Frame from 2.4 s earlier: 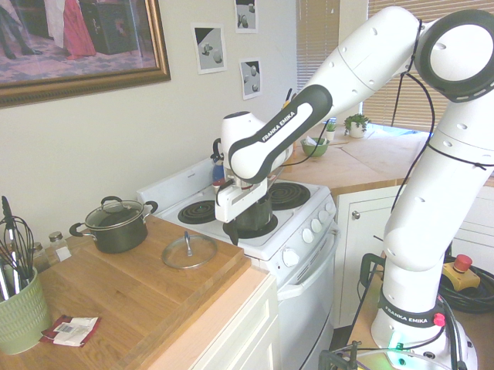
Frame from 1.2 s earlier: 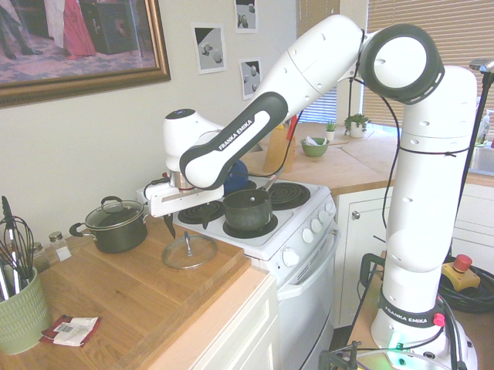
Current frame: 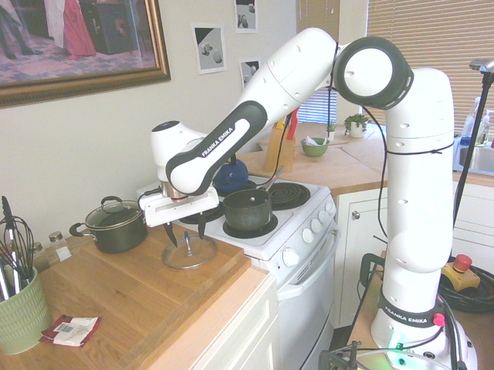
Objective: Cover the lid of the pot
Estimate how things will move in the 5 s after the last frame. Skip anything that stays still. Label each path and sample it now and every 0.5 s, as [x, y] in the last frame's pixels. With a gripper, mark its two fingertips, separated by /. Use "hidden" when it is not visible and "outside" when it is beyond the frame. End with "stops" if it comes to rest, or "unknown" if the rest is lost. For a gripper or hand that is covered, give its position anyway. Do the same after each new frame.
glass lid with metal handle: [189, 251] [189, 251] [189, 251] [184, 237] [192, 215] [207, 192] [189, 202] [186, 209] [204, 187] [229, 199] [244, 195]
robot gripper: [176, 247]/[201, 239] [182, 245]/[196, 241] [185, 244]/[192, 242] [181, 230]/[187, 229] [188, 207]/[194, 206] [203, 184]/[209, 183] [185, 192]/[191, 192] [181, 198]/[187, 199] [199, 177]/[204, 178] [224, 189]/[230, 190] [240, 185]/[245, 186]

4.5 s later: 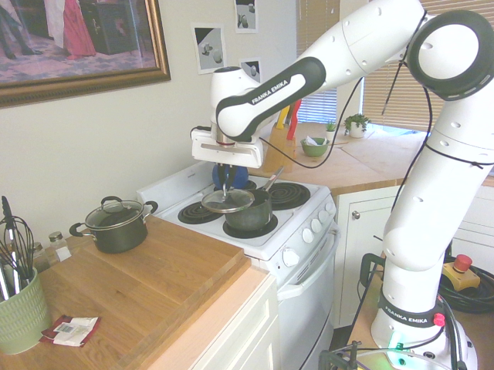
glass lid with metal handle: [228, 200] [245, 195] [243, 195] [239, 196] [243, 194] [245, 193] [246, 192] [247, 192] [246, 197] stops
robot gripper: [223, 190]/[228, 190] [240, 185]/[245, 186] [238, 185]/[243, 186] [233, 187]/[238, 188] [238, 186]/[243, 187] [241, 184]/[246, 185] [243, 182]/[249, 183] [244, 183]/[250, 183] [240, 189]/[245, 189] stops

